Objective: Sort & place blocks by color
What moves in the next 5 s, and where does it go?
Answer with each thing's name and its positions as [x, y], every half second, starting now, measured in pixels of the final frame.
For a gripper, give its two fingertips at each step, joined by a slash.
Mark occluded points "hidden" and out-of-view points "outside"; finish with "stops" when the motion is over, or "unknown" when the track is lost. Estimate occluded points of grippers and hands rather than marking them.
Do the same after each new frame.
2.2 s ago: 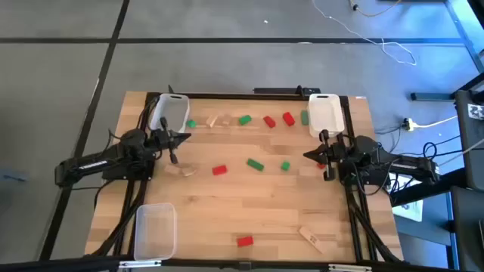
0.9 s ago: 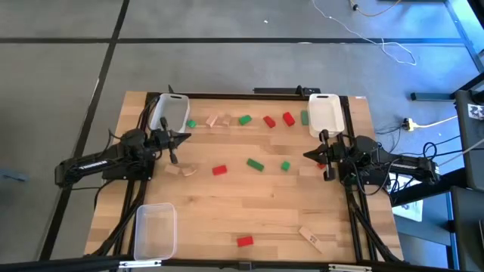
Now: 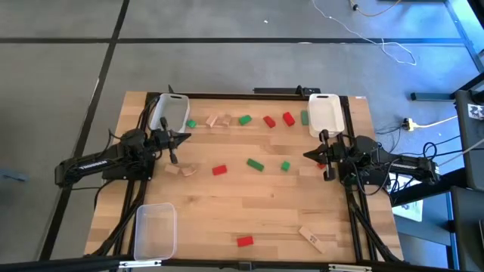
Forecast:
robot's left gripper: [192, 135]/[192, 135] [191, 134]/[191, 134] [180, 125]/[180, 125] [173, 133]/[173, 133] [178, 142]/[180, 145] [184, 147]/[186, 148] [182, 148]/[187, 151] [183, 153]/[191, 160] [186, 162]/[190, 173] stops

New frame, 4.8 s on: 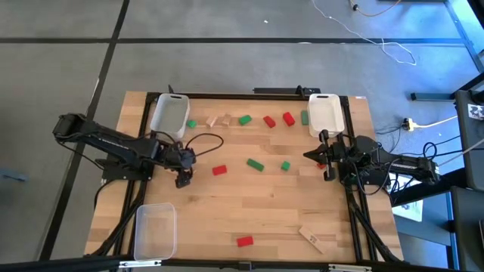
robot's left gripper: [190, 162]/[193, 175] [189, 163]/[193, 175] [189, 168]/[191, 175] [192, 171]/[194, 175] [201, 149]/[205, 153] [184, 126]/[190, 128] [172, 121]/[178, 122] [168, 121]/[176, 122] [184, 119]/[190, 122] [192, 129]/[197, 135] [193, 132]/[197, 139]
robot's right gripper: [303, 155]/[303, 155] [303, 155]/[303, 155] [303, 155]/[303, 155] [303, 153]/[303, 153] [310, 133]/[310, 133] [311, 129]/[311, 129] [304, 125]/[304, 125] [301, 126]/[301, 126] [300, 124]/[301, 124] [300, 127]/[300, 127] [299, 131]/[299, 131]

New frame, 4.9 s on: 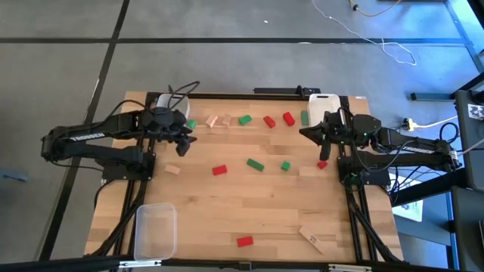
robot's right gripper: [299, 131]/[299, 131] [298, 132]/[298, 132] [294, 138]/[295, 134] [304, 140]/[305, 136] [300, 135]/[301, 130] [291, 138]/[292, 134] [290, 151]/[291, 147] [288, 152]/[289, 149] [288, 157]/[291, 151] [288, 168]/[291, 161] [283, 168]/[286, 162]

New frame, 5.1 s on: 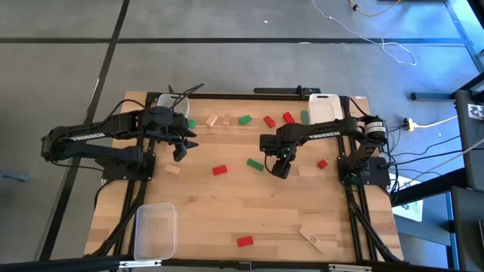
robot's right gripper: [283, 167]/[286, 161] [283, 167]/[286, 161] [282, 167]/[285, 160] [287, 169]/[290, 163] [283, 170]/[286, 163] [282, 173]/[284, 167] [279, 172]/[281, 166] [279, 173]/[281, 167] stops

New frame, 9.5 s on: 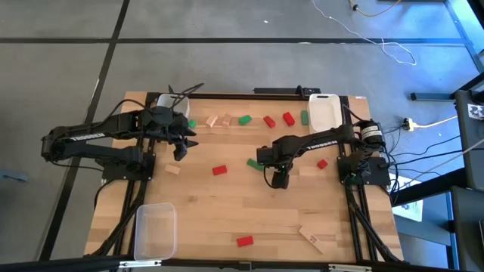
robot's left gripper: [197, 135]/[199, 143] [197, 135]/[199, 143] [197, 135]/[199, 143] [196, 137]/[198, 146] [197, 139]/[197, 148] [197, 137]/[198, 146] [199, 123]/[202, 132] [198, 120]/[201, 129] [198, 120]/[201, 129] [194, 123]/[198, 131] [194, 124]/[197, 132]
robot's right gripper: [281, 177]/[284, 166] [280, 179]/[282, 168] [281, 174]/[282, 168] [281, 167]/[282, 162] [286, 147]/[290, 142] [303, 122]/[309, 119] [320, 117]/[325, 115] [317, 122]/[322, 121] [315, 124]/[324, 122] [306, 115]/[315, 111] [283, 125]/[288, 118]

